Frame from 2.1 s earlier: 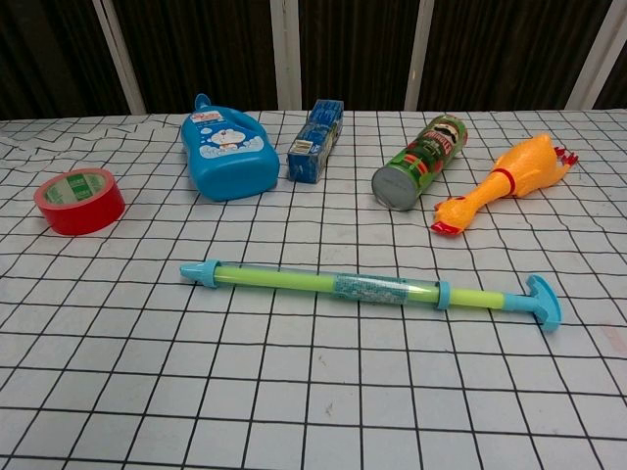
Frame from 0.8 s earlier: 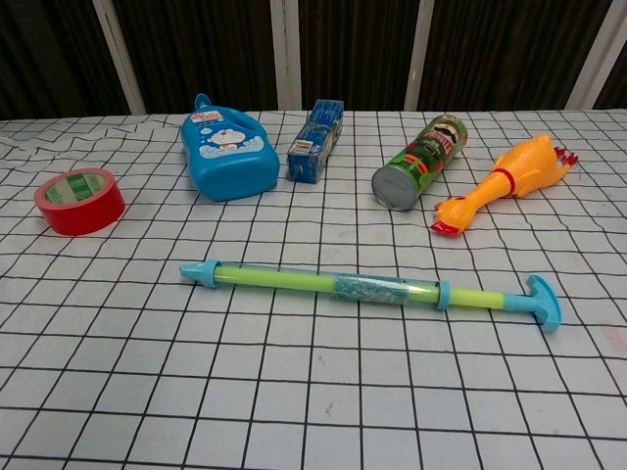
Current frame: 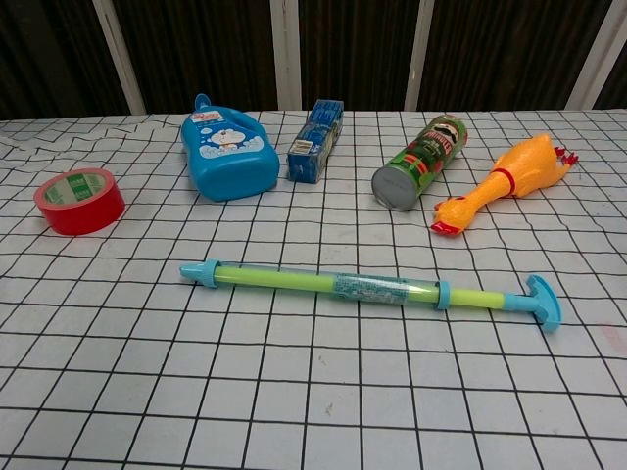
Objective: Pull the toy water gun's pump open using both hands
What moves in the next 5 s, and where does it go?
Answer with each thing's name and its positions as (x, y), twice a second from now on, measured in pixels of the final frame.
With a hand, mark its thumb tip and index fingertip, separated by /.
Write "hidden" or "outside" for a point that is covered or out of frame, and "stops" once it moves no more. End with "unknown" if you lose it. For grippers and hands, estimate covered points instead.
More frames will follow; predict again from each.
blue and green toy water gun: (371, 289) (371, 289) (371, 289) (371, 289) (371, 289) (371, 289) (371, 289) (372, 289) (373, 283) (374, 272) (376, 276)
right robot hand: outside (586, 303)/(541, 205) (535, 307)/(506, 238) (500, 318)/(489, 272) (494, 317)/(487, 279) (498, 316)/(494, 283) (497, 312)/(494, 284) (499, 311)/(497, 288) (502, 309)/(500, 287) stops

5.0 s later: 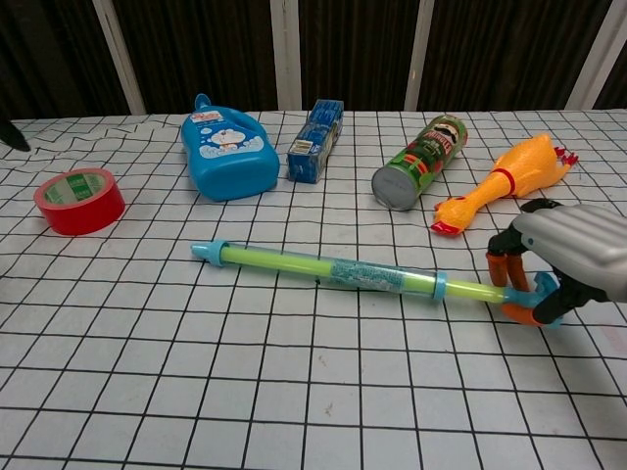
blue and green toy water gun: (376, 276) (383, 274) (385, 275) (388, 275) (390, 276) (386, 277) (388, 267) (383, 253) (362, 255) (350, 249) (339, 244)
left robot hand: (0, 220)/(27, 149) (102, 245)/(139, 183) (187, 258)/(207, 216) (219, 278)/(230, 238) (234, 281)/(236, 250) (240, 281)/(231, 255) (239, 269)/(229, 244) (222, 247)/(212, 219) (178, 252)/(168, 223) (145, 247)/(136, 219) (109, 247)/(100, 219)
right robot hand: (504, 307)/(500, 285) (511, 303)/(507, 280) (514, 304)/(510, 281) (518, 303)/(513, 281) (519, 302)/(514, 279) (517, 296)/(512, 273) (521, 289)/(516, 266) (527, 283)/(522, 260) (536, 281)/(531, 258) (546, 276)/(541, 253) (561, 268)/(556, 245)

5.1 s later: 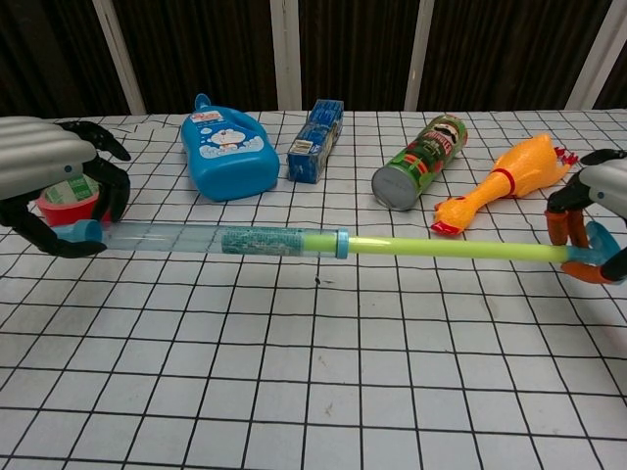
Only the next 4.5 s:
blue and green toy water gun: (338, 244) (327, 237) (329, 235) (334, 235) (336, 234) (339, 240) (356, 270) stops
left robot hand: (104, 247)/(95, 219) (64, 244)/(55, 217) (55, 246)/(46, 218) (56, 247)/(46, 220) (55, 245)/(46, 217) (49, 248)/(52, 208) (31, 262)/(90, 173) (0, 240)/(50, 140) outside outside
right robot hand: (563, 267)/(558, 244) (580, 258)/(575, 234) (593, 253)/(588, 230) (602, 253)/(598, 230) (605, 255)/(601, 232) (611, 255)/(597, 223) (624, 246)/(573, 172) (625, 250)/(618, 164) outside outside

